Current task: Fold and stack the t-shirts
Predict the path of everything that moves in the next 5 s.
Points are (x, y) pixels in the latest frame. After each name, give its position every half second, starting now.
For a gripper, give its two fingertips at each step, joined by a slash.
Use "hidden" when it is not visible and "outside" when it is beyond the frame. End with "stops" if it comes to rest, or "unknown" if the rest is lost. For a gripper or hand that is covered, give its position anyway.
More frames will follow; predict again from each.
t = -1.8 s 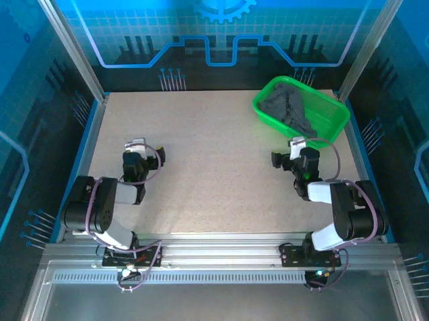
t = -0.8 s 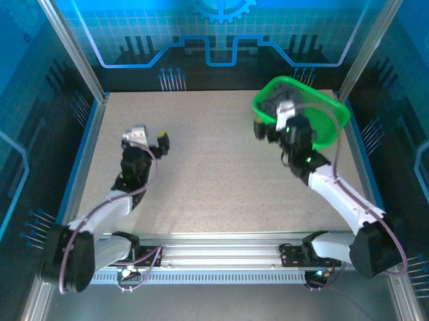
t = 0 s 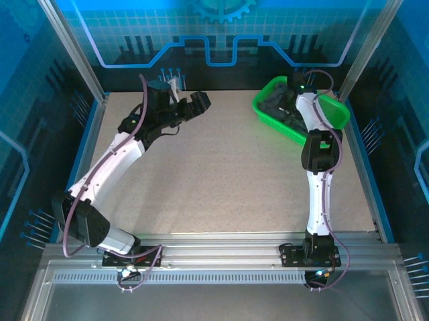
dark grey t-shirt: (286, 110) (283, 108) (259, 99) (217, 150) (207, 163) (206, 162) (201, 160) (194, 164) stops
robot's left gripper: (186, 106)/(205, 99) (182, 116)/(200, 109) (171, 123)/(190, 115) (137, 134)/(157, 123) (165, 189)/(180, 180) (173, 190)/(177, 189) (139, 172)/(139, 172) (127, 169)/(137, 161) (207, 170)/(221, 171) (205, 169)/(213, 170) (196, 164)/(196, 164)
robot's right gripper: (285, 107)/(297, 113) (292, 101)/(293, 101) (275, 41)/(275, 41) (184, 130)/(195, 131) (250, 158)/(261, 161) (254, 174)/(262, 176) (266, 168)/(266, 168) (267, 171)/(269, 171) (257, 165)/(264, 167) stops

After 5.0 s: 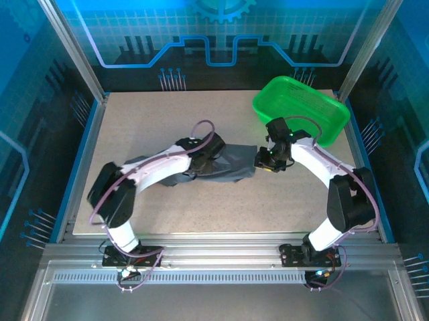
dark grey t-shirt: (192, 164) (186, 166) (183, 170) (182, 175) (182, 175) (186, 169) (197, 156) (209, 142) (201, 126) (192, 118) (191, 116)
green plastic basket: (301, 112) (301, 112) (301, 112) (301, 112) (301, 112) (301, 112) (302, 111) (320, 112) (325, 113) stops
robot's left gripper: (195, 163)/(195, 163) (125, 160)/(125, 160) (91, 183)/(91, 183) (101, 177)/(101, 177) (105, 174)/(105, 174) (110, 175)/(110, 174) (131, 165)/(131, 165) (156, 140)/(156, 140) (131, 110)/(131, 110) (72, 81)/(72, 81) (96, 63)/(96, 62)
robot's right gripper: (259, 163)/(266, 166) (262, 157)/(268, 161) (247, 150)/(254, 155) (227, 142)/(234, 144) (226, 146)/(231, 147) (231, 144)/(231, 144) (251, 111)/(251, 111) (276, 102)/(276, 102) (274, 83)/(274, 83) (306, 62)/(306, 62) (276, 57)/(276, 57)

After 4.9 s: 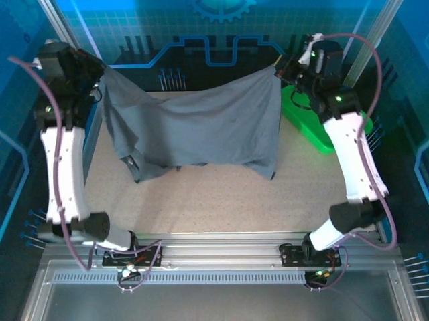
dark grey t-shirt: (194, 125) (177, 82) (174, 71) (204, 131) (205, 136) (208, 139) (211, 142) stops
robot's left gripper: (89, 60)/(89, 60) (81, 23)/(81, 23) (46, 45)/(46, 45) (130, 192)/(131, 179) (141, 177)/(143, 173) (170, 196)/(171, 194) (202, 200)/(203, 199) (167, 165)/(170, 160) (142, 175)/(147, 167) (144, 170)/(148, 164) (135, 165)/(135, 165)
robot's right gripper: (283, 57)/(283, 57) (272, 23)/(272, 23) (307, 29)/(307, 29) (297, 151)/(305, 159) (274, 150)/(281, 154) (265, 147)/(272, 149) (283, 160)/(289, 162) (289, 162)/(296, 164) (280, 156)/(289, 158) (281, 156)/(290, 158) (283, 161)/(292, 162)

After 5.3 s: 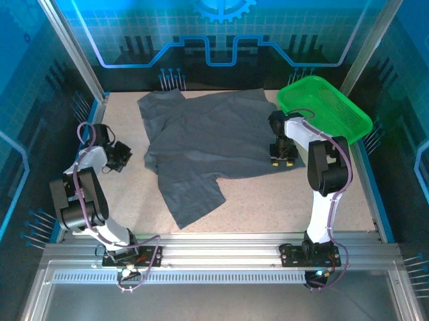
robot's left gripper: (126, 158)/(126, 157) (145, 167)/(150, 161) (148, 170)/(151, 167) (135, 161)/(135, 161) (122, 159)/(129, 152) (146, 215)/(154, 207) (153, 222)/(160, 215) (163, 207)/(163, 207) (167, 216)/(167, 215) (176, 223)/(176, 223) (176, 200)/(176, 200)
robot's right gripper: (279, 162)/(288, 163) (277, 159)/(286, 160) (275, 154)/(284, 156) (275, 154)/(284, 156) (274, 152)/(283, 154) (276, 162)/(285, 166) (272, 166)/(281, 170) (288, 168)/(295, 173) (290, 173)/(297, 178) (296, 174)/(296, 174) (300, 173)/(300, 173)

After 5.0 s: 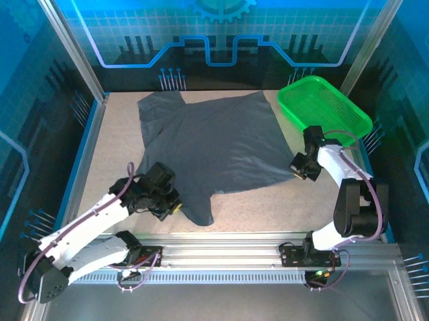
dark grey t-shirt: (209, 149) (210, 141) (209, 136) (209, 135) (209, 135) (209, 135) (209, 136) (208, 147) (208, 158) stops
robot's left gripper: (176, 202)/(177, 202) (162, 156)/(162, 155) (150, 134)/(150, 134) (149, 133)/(149, 133) (149, 135)/(149, 135) (145, 159)/(150, 153) (151, 174)/(154, 171) (140, 189)/(142, 185) (130, 195)/(136, 186) (158, 188)/(164, 177) (165, 183)/(166, 182)
robot's right gripper: (300, 173)/(300, 173) (296, 155)/(296, 155) (290, 143)/(291, 143) (287, 136)/(288, 136) (284, 133)/(285, 133) (282, 137)/(290, 141) (273, 151)/(279, 152) (272, 174)/(278, 175) (262, 183)/(273, 185) (244, 161)/(255, 164) (243, 164)/(254, 167)

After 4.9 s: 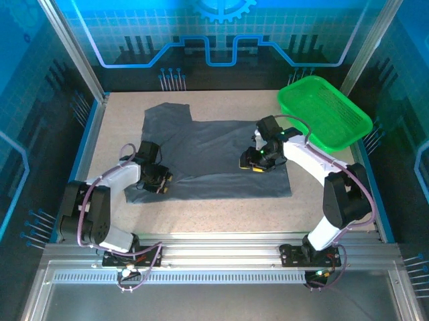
dark grey t-shirt: (208, 158) (208, 158) (208, 158) (208, 158) (208, 158) (205, 159) (197, 168) stops
robot's left gripper: (163, 186)/(167, 179) (171, 168)/(171, 168) (183, 155)/(183, 155) (187, 156)/(188, 155) (168, 163)/(173, 160) (158, 188)/(162, 184) (146, 199)/(149, 194) (136, 166)/(142, 159) (126, 121)/(131, 113) (130, 114)/(136, 105) (141, 117)/(146, 112)
robot's right gripper: (244, 164)/(254, 167) (245, 161)/(255, 165) (247, 159)/(257, 163) (248, 159)/(257, 163) (258, 170)/(267, 173) (251, 188)/(260, 189) (240, 200)/(250, 200) (240, 175)/(252, 177) (232, 125)/(243, 128) (234, 131)/(245, 134) (235, 133)/(245, 136)

